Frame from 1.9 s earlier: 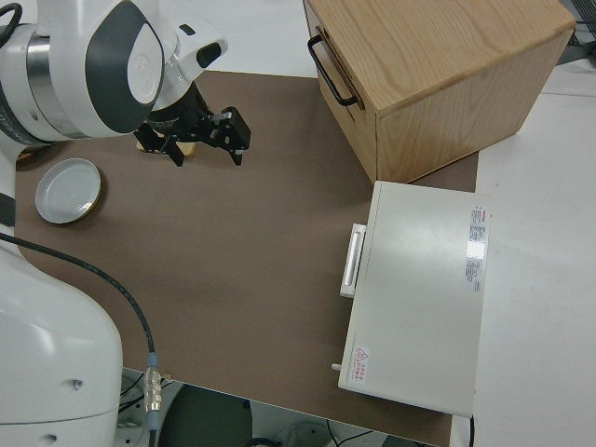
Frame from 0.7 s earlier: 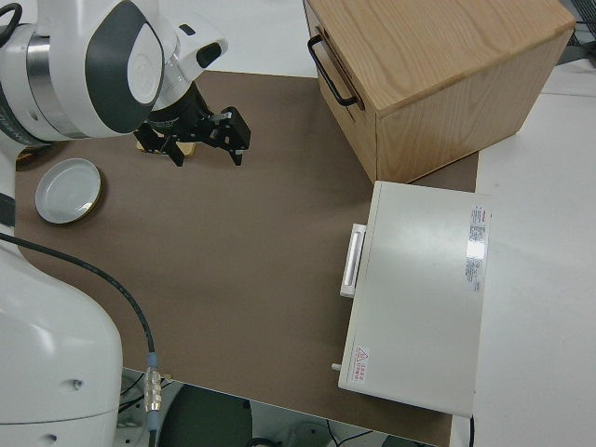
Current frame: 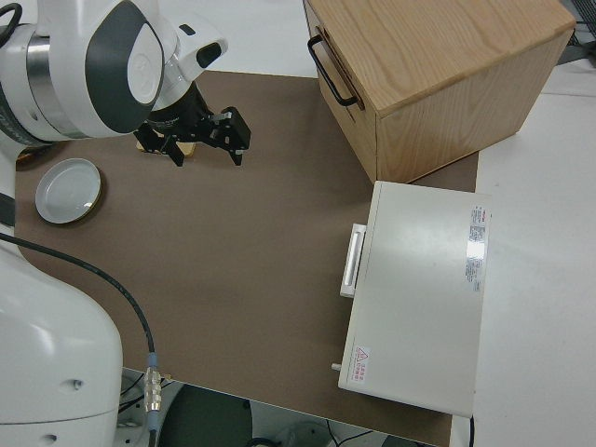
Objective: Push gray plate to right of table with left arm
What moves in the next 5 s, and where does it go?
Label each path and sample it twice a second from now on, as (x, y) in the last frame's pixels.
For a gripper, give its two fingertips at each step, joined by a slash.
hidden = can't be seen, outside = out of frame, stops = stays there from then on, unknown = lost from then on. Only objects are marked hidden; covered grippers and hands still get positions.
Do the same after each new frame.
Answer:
gray plate: (68, 191) (68, 191) (68, 191) (68, 191) (68, 191) (67, 191) (66, 191) (67, 191) (90, 198) (115, 205) (142, 214)
left gripper: outside outside (2, 184)/(25, 177) (20, 192)/(37, 185) (37, 200)/(48, 194) (40, 198)/(46, 194) (42, 197)/(44, 195) (42, 197)/(44, 195) (64, 205)/(66, 203) (87, 215)/(90, 213) (113, 225)/(116, 224)

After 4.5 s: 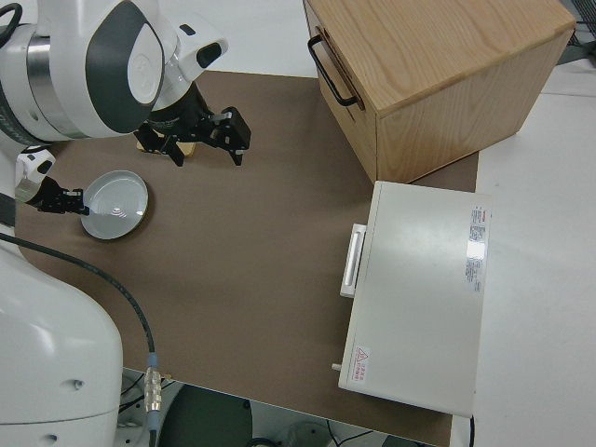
gray plate: (114, 205) (140, 213) (167, 222) (193, 230) (211, 234) (226, 238) (230, 238) stops
left gripper: (86, 214)/(88, 212) (111, 225)/(114, 223) (136, 235)/(139, 233) (161, 245)/(164, 243) (179, 250)/(182, 248) (193, 254)/(197, 251) (195, 255)/(205, 251) (165, 238)/(184, 234) (113, 208)/(145, 206) (72, 184)/(114, 184) outside

